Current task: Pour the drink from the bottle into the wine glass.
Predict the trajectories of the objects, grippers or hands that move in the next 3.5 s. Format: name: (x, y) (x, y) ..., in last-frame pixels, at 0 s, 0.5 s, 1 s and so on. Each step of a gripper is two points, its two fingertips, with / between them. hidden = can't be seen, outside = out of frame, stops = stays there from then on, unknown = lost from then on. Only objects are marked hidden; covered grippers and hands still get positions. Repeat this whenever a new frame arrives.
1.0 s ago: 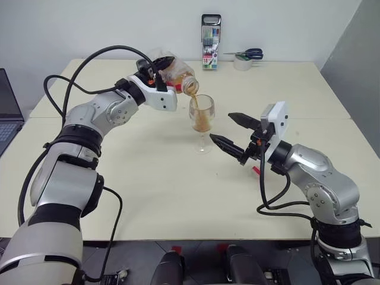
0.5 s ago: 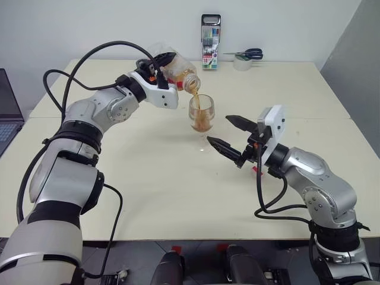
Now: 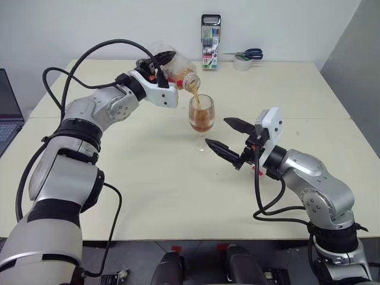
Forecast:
clear plastic drink bottle with red label: (171, 66) (173, 65) (175, 64) (174, 69) (140, 101) (127, 121) stops
left gripper: (176, 52)/(169, 75) (177, 51)/(171, 75) (178, 50)/(173, 74) (173, 58)/(180, 76) (130, 101)/(150, 105) (115, 123)/(140, 124) (107, 133)/(145, 136) (102, 147)/(140, 148)
right gripper: (205, 139)/(223, 119) (205, 138)/(223, 119) (205, 138)/(224, 118) (203, 137)/(223, 117) (198, 148)/(215, 125) (193, 152)/(208, 128) (196, 154)/(212, 131) (213, 158)/(232, 144)

